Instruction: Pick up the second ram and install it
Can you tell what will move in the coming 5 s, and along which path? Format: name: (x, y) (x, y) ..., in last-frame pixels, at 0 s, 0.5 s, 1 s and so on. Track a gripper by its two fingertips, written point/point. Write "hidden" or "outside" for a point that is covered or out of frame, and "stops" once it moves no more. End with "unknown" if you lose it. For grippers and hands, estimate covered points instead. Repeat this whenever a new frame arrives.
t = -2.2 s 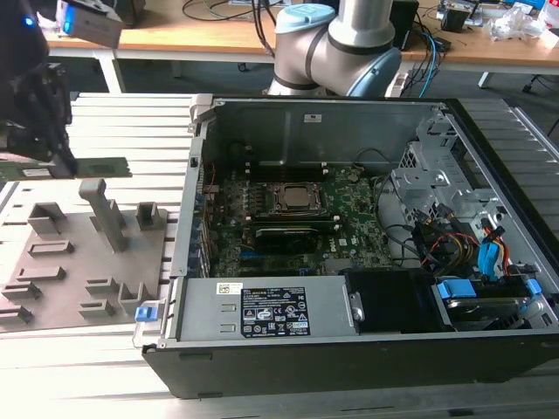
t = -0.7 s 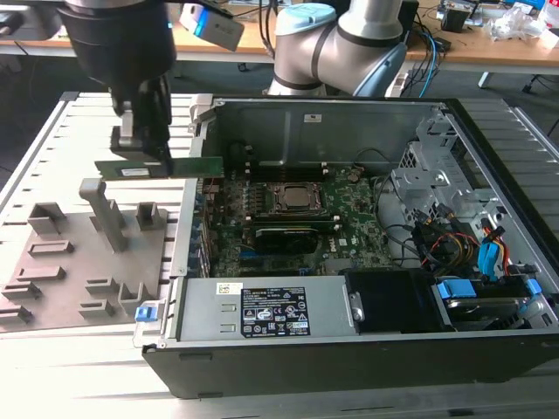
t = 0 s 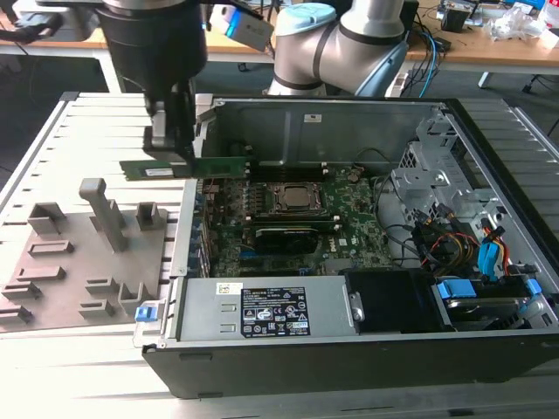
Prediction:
green RAM stick: (183, 168) (206, 168) (227, 168) (243, 168) (270, 169) (292, 169) (309, 170) (326, 170) (339, 169) (338, 163) (335, 156)
robot gripper: (183, 175)/(185, 168) (206, 175)/(208, 168) (227, 175)/(228, 168) (243, 175)/(245, 168) (271, 175)/(271, 168) (294, 175)/(294, 168) (312, 175)/(311, 168) (330, 175)/(329, 168) (344, 174)/(342, 167) (341, 169)/(340, 162) (338, 162)/(337, 156)

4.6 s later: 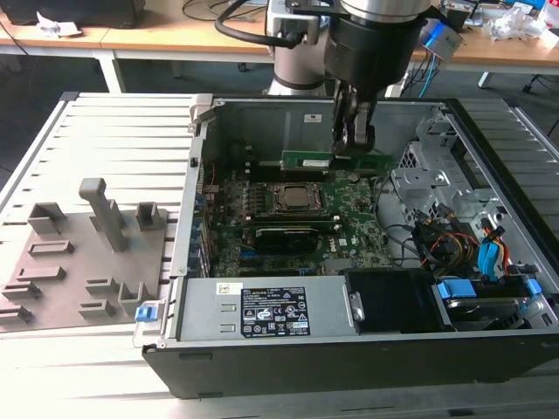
green RAM stick: (337, 161) (335, 155) (333, 154) (332, 156) (331, 159) (330, 159) (330, 159) (329, 161) (328, 163) (327, 165) (327, 168)
robot gripper: (341, 168)/(340, 161) (338, 161)/(337, 154) (335, 160)/(334, 154) (334, 162)/(333, 156) (332, 164)/(332, 158) (332, 165)/(331, 159) (332, 164)/(331, 158) (331, 166)/(330, 160) (330, 168)/(329, 162) (329, 170)/(328, 164) (329, 173)/(328, 167)

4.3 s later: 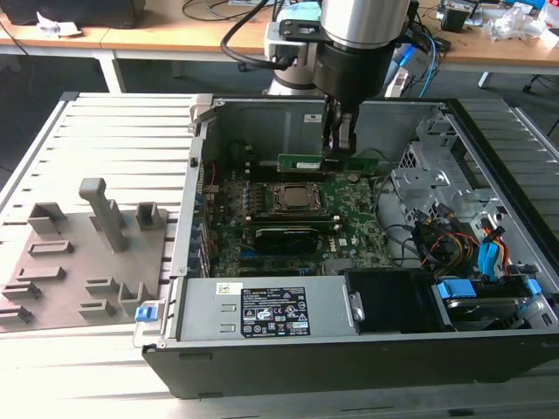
green RAM stick: (328, 164) (327, 167) (326, 169) (325, 172) (325, 174) (324, 178) (324, 181) (323, 184) (322, 187) (322, 190) (321, 194)
robot gripper: (329, 169)/(328, 163) (329, 172)/(328, 166) (328, 174)/(328, 168) (328, 177)/(327, 171) (327, 180)/(327, 173) (327, 183)/(326, 177) (326, 186)/(325, 180) (326, 189)/(325, 183) (325, 192)/(324, 186) (324, 196)/(323, 190) (323, 199)/(322, 193)

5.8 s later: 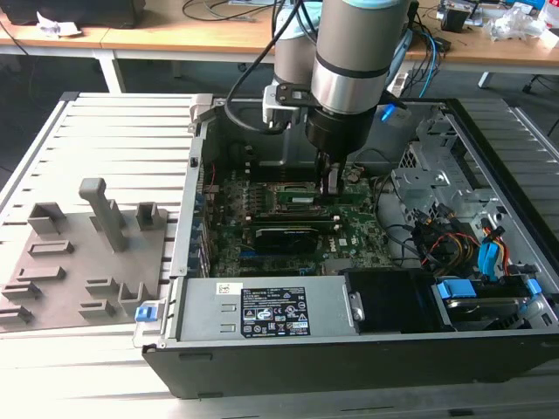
green RAM stick: (320, 200) (319, 202) (318, 201) (317, 199) (315, 200) (313, 202) (311, 203) (309, 205) (306, 208) (301, 210) (296, 212)
robot gripper: (322, 204)/(321, 198) (322, 206)/(321, 200) (321, 206)/(320, 200) (319, 203)/(318, 197) (317, 204)/(316, 198) (315, 206)/(315, 200) (314, 207)/(313, 202) (312, 209)/(311, 204) (308, 211)/(307, 206) (303, 214)/(303, 208) (298, 216)/(298, 210)

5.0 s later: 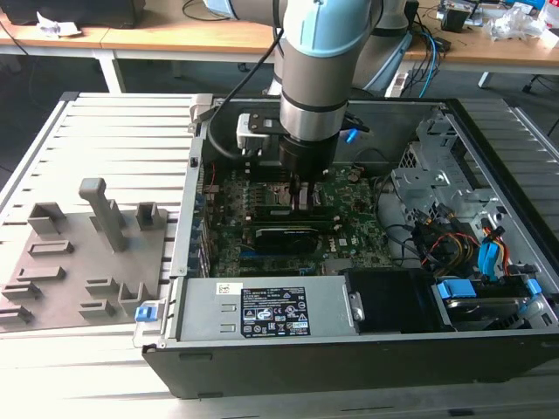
robot gripper: (298, 216)/(298, 210) (297, 216)/(297, 211) (296, 217)/(296, 212) (295, 218)/(295, 213) (295, 218)/(295, 213) (295, 219)/(295, 213) (294, 220)/(294, 214) (294, 221)/(294, 213) (294, 215)/(294, 206) (295, 203)/(295, 194) (296, 187)/(296, 178)

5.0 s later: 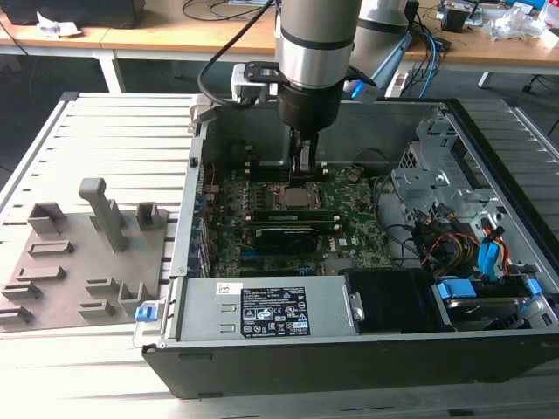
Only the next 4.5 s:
robot gripper: (296, 187)/(296, 178) (298, 187)/(298, 178) (302, 186)/(302, 179) (319, 185)/(318, 180) (331, 186)/(330, 181) (338, 187)/(337, 183) (345, 189)/(344, 185) (352, 190)/(351, 187) (341, 196)/(340, 193) (338, 205)/(337, 201)

